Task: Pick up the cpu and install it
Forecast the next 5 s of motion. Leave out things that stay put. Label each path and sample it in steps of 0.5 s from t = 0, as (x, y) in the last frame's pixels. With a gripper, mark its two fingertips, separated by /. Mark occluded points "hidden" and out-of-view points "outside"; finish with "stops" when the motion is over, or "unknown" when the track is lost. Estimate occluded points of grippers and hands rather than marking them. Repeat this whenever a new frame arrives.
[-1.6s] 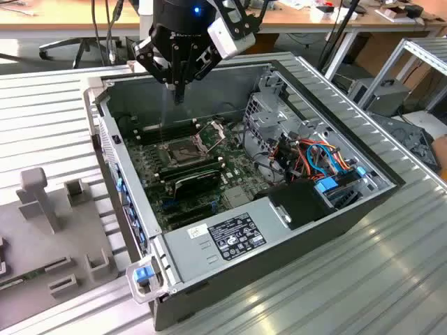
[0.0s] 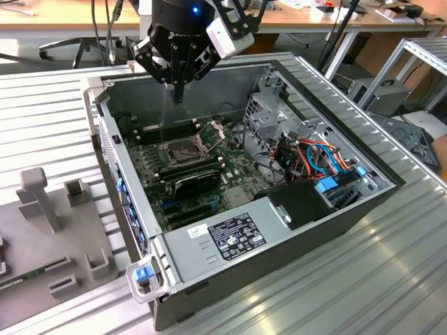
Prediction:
gripper: (176, 101)/(176, 101) (174, 101)/(174, 101) (174, 101)/(173, 101) (173, 101)/(172, 101) (171, 102)/(171, 102) (171, 102)/(170, 102) (170, 102)/(170, 102) (169, 102)/(169, 102) (166, 102)/(166, 102) stops

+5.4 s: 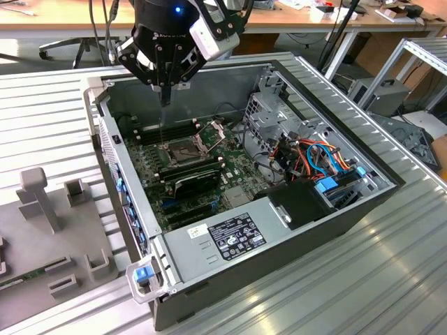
gripper: (164, 103)/(163, 103) (163, 103)/(162, 103) (162, 103)/(162, 103) (162, 103)/(161, 103) (158, 104)/(158, 104) (155, 104)/(155, 104) (155, 104)/(154, 104) (155, 104)/(154, 104) (154, 104)/(153, 104) (151, 105)/(150, 105) (147, 105)/(147, 105)

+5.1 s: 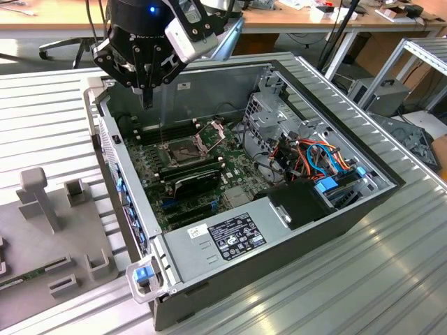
gripper: (147, 105)/(146, 106) (145, 106)/(145, 106) (145, 106)/(144, 106) (143, 106)/(143, 106) (141, 106)/(141, 106) (137, 107)/(137, 107) (134, 108)/(134, 108) (129, 108)/(129, 108) (124, 109)/(123, 109) (119, 110)/(119, 110) (114, 111)/(113, 111)

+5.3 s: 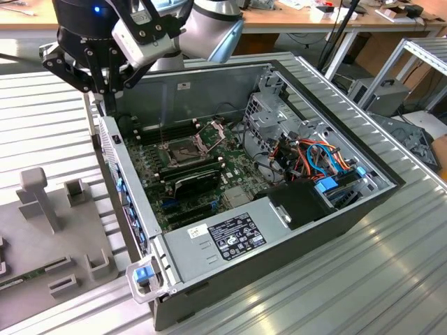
gripper: (111, 111)/(111, 111) (108, 112)/(107, 112) (103, 113)/(103, 113) (98, 113)/(97, 113) (91, 115)/(90, 115) (86, 115)/(85, 115) (81, 116)/(81, 116) (77, 117)/(77, 117) (72, 118)/(71, 118) (69, 118)/(68, 118) (65, 119)/(65, 119)

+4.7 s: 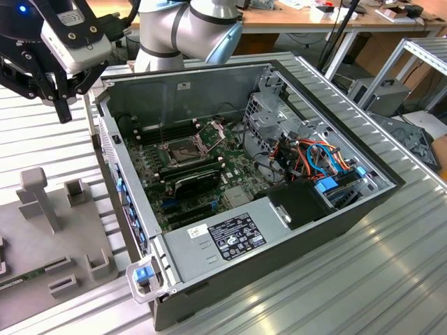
gripper: (66, 118)/(66, 119) (64, 119)/(64, 119) (62, 119)/(61, 119) (58, 120)/(58, 120) (55, 120)/(54, 121) (52, 121)/(51, 121) (49, 121)/(49, 121) (46, 122)/(45, 122) (41, 123)/(41, 123) (36, 124)/(36, 124) (31, 124)/(31, 124)

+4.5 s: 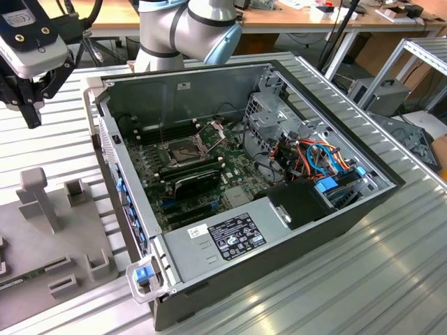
gripper: (36, 124)/(36, 124) (31, 124)/(31, 124) (25, 126)/(24, 126) (20, 126)/(19, 126) (19, 127)/(18, 127) (19, 127)/(18, 127) (18, 127)/(18, 127) (15, 129)/(14, 129) stops

